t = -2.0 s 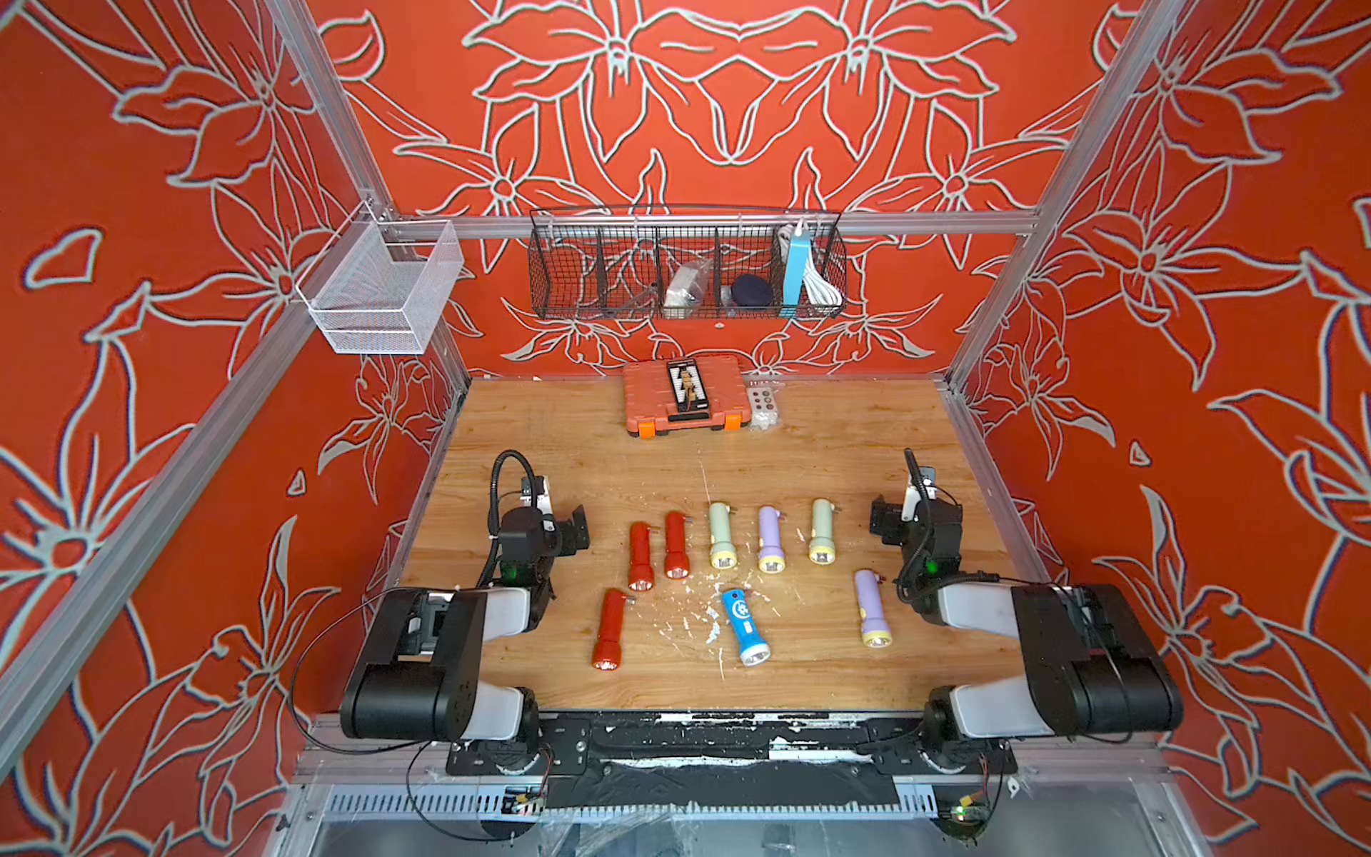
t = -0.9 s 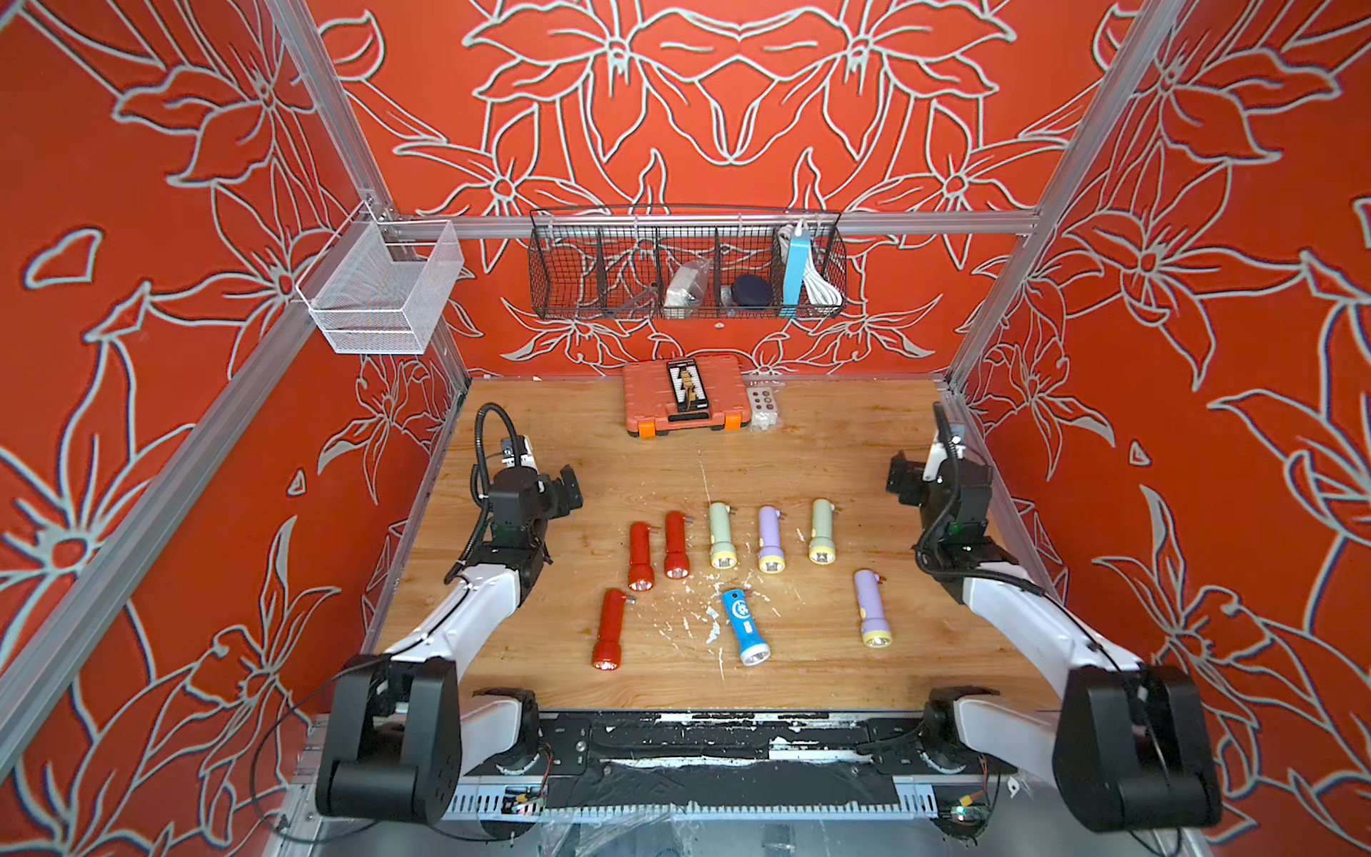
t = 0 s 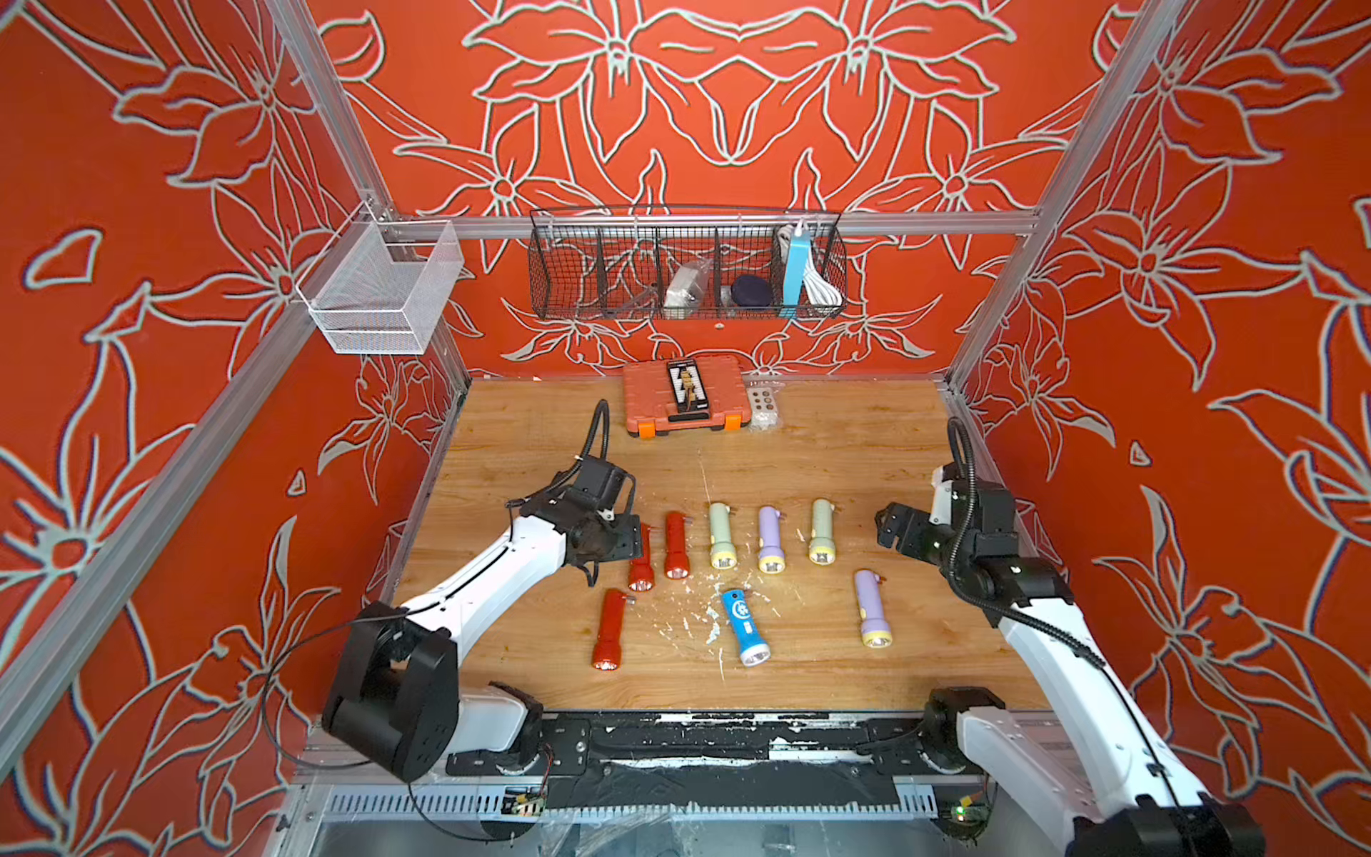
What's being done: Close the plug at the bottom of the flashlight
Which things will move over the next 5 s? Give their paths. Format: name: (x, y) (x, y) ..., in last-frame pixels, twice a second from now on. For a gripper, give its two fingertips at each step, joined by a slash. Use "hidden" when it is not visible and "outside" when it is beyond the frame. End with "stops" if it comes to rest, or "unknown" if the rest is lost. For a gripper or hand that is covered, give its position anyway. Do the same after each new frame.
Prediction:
red flashlight: (641, 555) (641, 555) (641, 555) (641, 554) (641, 523) (653, 478) (676, 493) (690, 533) (687, 548) stops
robot's left gripper: (598, 547)/(638, 542) (618, 550)/(655, 548) (622, 555)/(653, 553) (624, 557)/(648, 555) (627, 535)/(645, 535) (648, 468)/(667, 470) (681, 484)/(695, 496) (698, 519)/(705, 540) (698, 537)/(703, 559) stops
robot's right gripper: (879, 515)/(931, 533) (871, 517)/(922, 533) (871, 516)/(921, 533) (871, 515)/(921, 532) (863, 516)/(911, 531) (827, 468)/(869, 476) (772, 454)/(795, 443) (748, 502)/(748, 475) (719, 528)/(711, 499) (705, 537)/(698, 513) (701, 539)/(696, 523)

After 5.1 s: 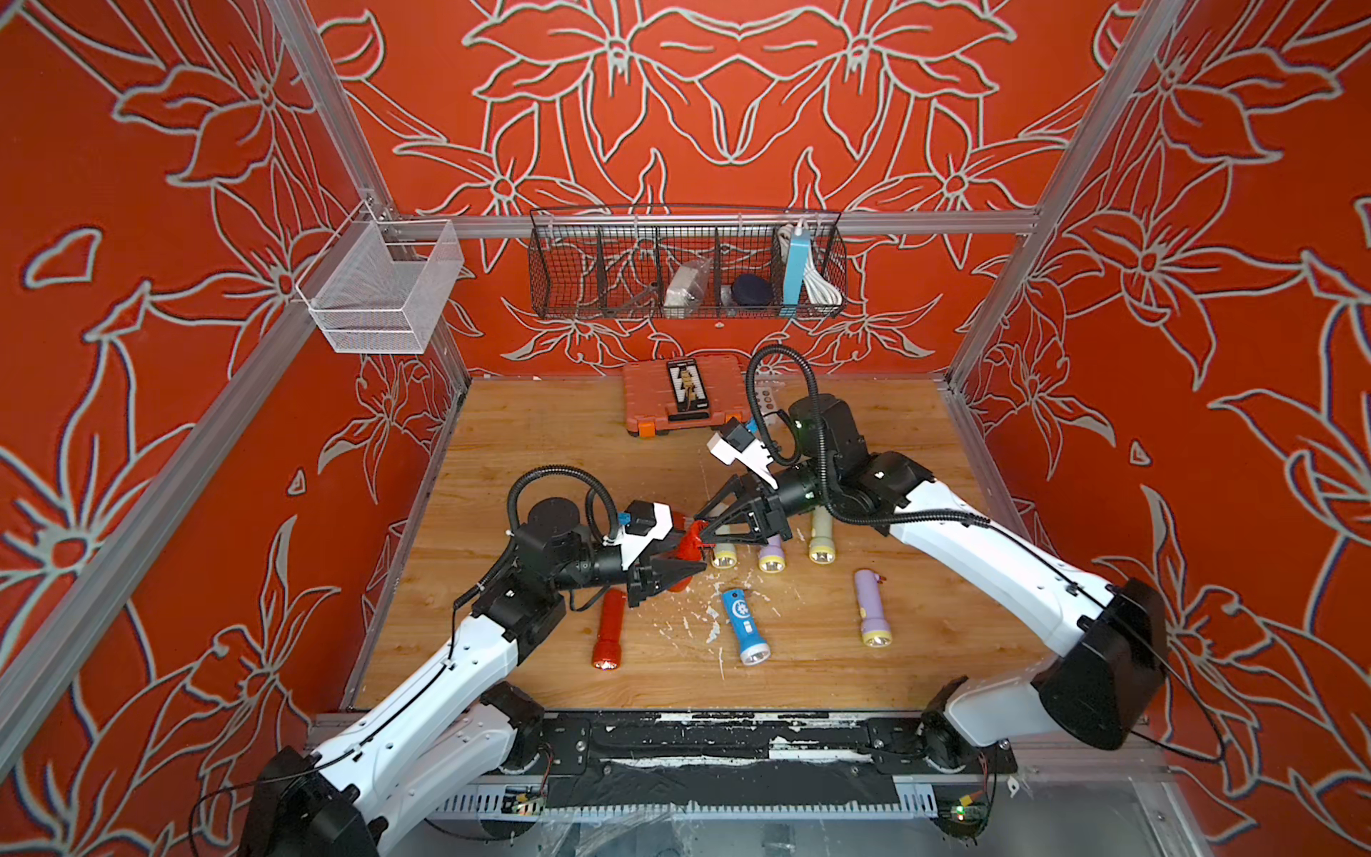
red flashlight: (685, 555) (685, 563) (685, 569) (682, 558) (677, 536) (659, 503) (629, 498) (618, 520) (622, 532) stops
robot's left gripper: (700, 543)/(704, 566) (700, 549)/(704, 571) (699, 558)/(703, 580) (700, 549)/(702, 574) (697, 542)/(701, 567) (659, 485)/(675, 497) (616, 481)/(635, 484) (610, 522)/(628, 523) (616, 532)/(633, 533) (602, 533)/(641, 533) (625, 501)/(665, 500)
robot's right gripper: (701, 538)/(696, 524) (699, 536)/(694, 525) (695, 535)/(693, 531) (695, 516)/(694, 515) (720, 478)/(721, 477) (771, 481)/(820, 458) (782, 485)/(833, 465) (785, 483)/(836, 463) (784, 484)/(835, 464) (782, 490)/(833, 470) (783, 515)/(831, 498)

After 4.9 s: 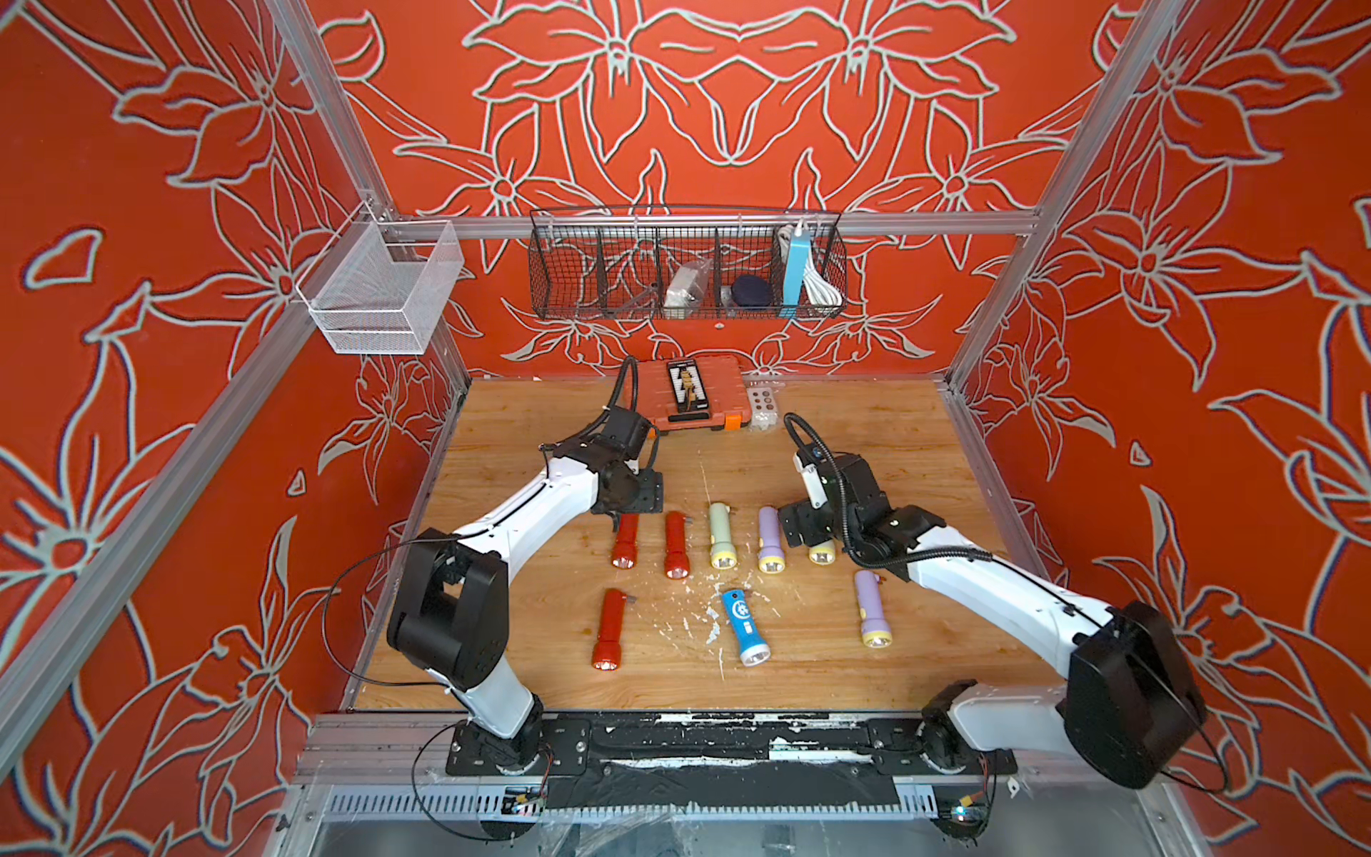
red flashlight: (677, 544) (677, 544) (677, 544) (676, 543) (676, 532) (679, 482) (666, 491) (684, 527) (696, 540) stops
robot's left gripper: (617, 501)/(657, 500) (650, 521)/(686, 522) (660, 537)/(691, 539) (661, 542)/(687, 545) (667, 533)/(685, 535) (675, 476)/(695, 480) (668, 478)/(686, 488) (690, 518)/(701, 535) (705, 525)/(713, 545) (710, 536)/(715, 558) (709, 539)/(715, 561)
robot's right gripper: (781, 513)/(829, 495) (787, 510)/(836, 495) (788, 509)/(837, 495) (788, 508)/(838, 495) (789, 509)/(838, 495) (788, 489)/(838, 474) (781, 471)/(830, 455) (751, 486)/(772, 451) (734, 521)/(727, 485) (725, 527)/(712, 494) (715, 534)/(705, 510)

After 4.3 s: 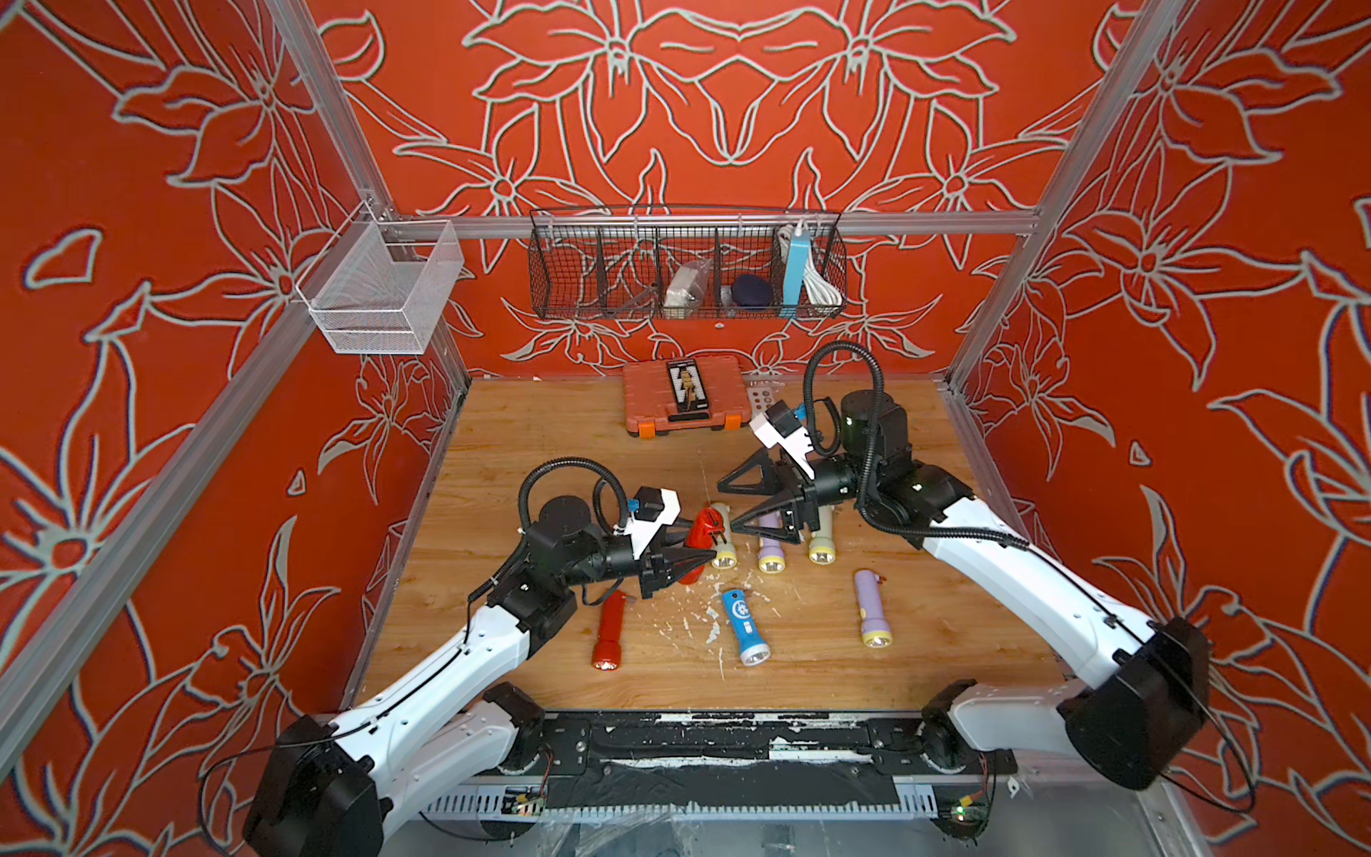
red flashlight: (698, 544) (697, 548) (695, 553) (694, 557) (693, 557) (692, 557) (690, 548) (683, 515) (672, 497) (671, 517) (673, 530)
robot's left gripper: (708, 532)/(714, 554) (710, 538)/(715, 560) (709, 540)/(715, 562) (707, 542)/(713, 565) (702, 553)/(707, 574) (699, 545)/(705, 566) (703, 541)/(707, 565) (688, 498)/(701, 512) (665, 493)/(683, 494) (668, 511)/(687, 511) (669, 534)/(687, 534)
robot's right gripper: (732, 526)/(719, 489) (716, 532)/(706, 505) (713, 531)/(706, 514) (710, 533)/(704, 521) (699, 528)/(699, 526) (694, 511)/(694, 510) (701, 466)/(701, 465) (770, 477)/(805, 462) (805, 476)/(858, 465) stops

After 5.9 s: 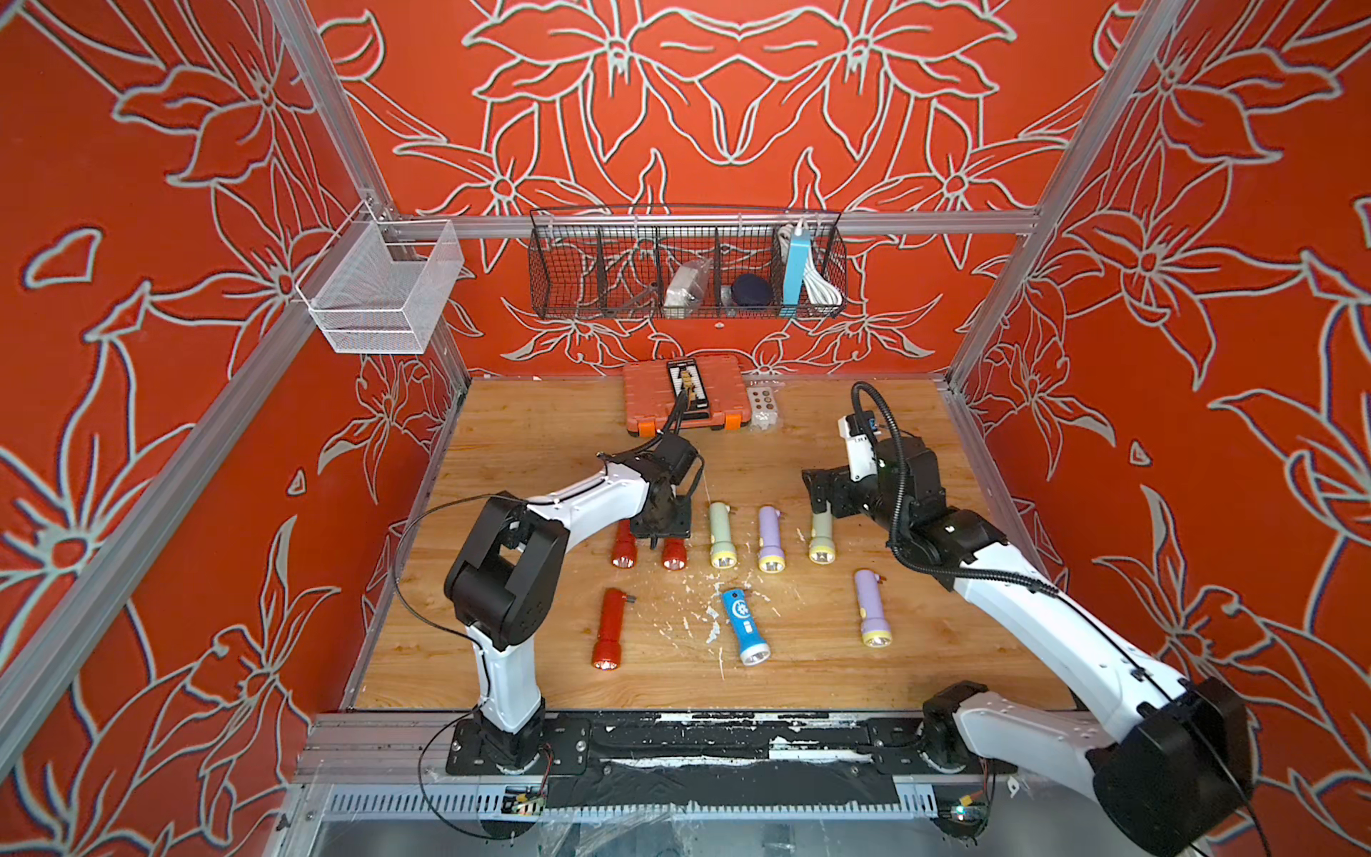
pale green flashlight: (722, 536) (722, 536) (722, 536) (721, 535) (719, 534) (719, 531) (723, 515) (712, 489) (692, 503) (697, 538) (699, 548)
robot's left gripper: (656, 530)/(683, 530) (668, 508)/(699, 507) (699, 506)/(732, 507) (708, 519)/(740, 523) (704, 532)/(733, 537) (712, 533)/(729, 535) (721, 509)/(738, 512) (709, 486)/(727, 493) (694, 493)/(708, 503) (704, 530)/(711, 550) (709, 537)/(714, 559)
robot's right gripper: (805, 472)/(857, 461) (805, 472)/(857, 462) (805, 476)/(857, 466) (811, 474)/(863, 465) (814, 473)/(866, 463) (816, 473)/(870, 464) (814, 474)/(867, 466) (807, 472)/(857, 465) (770, 459)/(801, 445) (736, 489)/(737, 457) (723, 530)/(713, 501)

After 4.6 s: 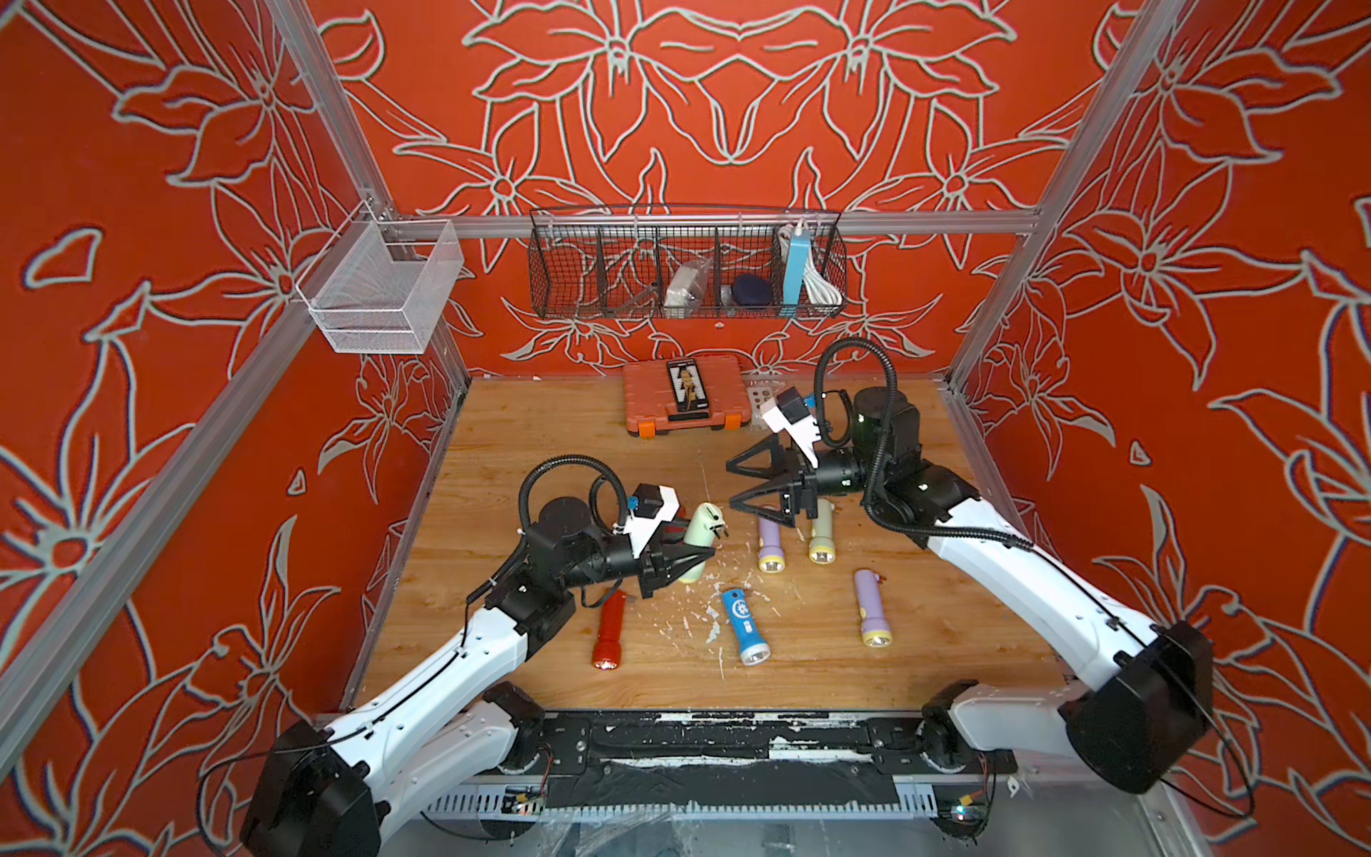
robot's left gripper: (706, 531)/(713, 551) (710, 539)/(715, 561) (712, 545)/(716, 567) (712, 547)/(716, 569) (709, 550)/(713, 571) (707, 557)/(711, 578) (706, 552)/(711, 573) (715, 550)/(717, 573) stops
robot's right gripper: (732, 501)/(728, 468) (721, 533)/(711, 504) (718, 531)/(707, 506) (716, 535)/(706, 513) (709, 538)/(703, 525) (708, 536)/(705, 530) (704, 517)/(703, 514) (726, 520)/(728, 490) (729, 535)/(722, 492) (726, 545)/(712, 509) (721, 544)/(711, 522)

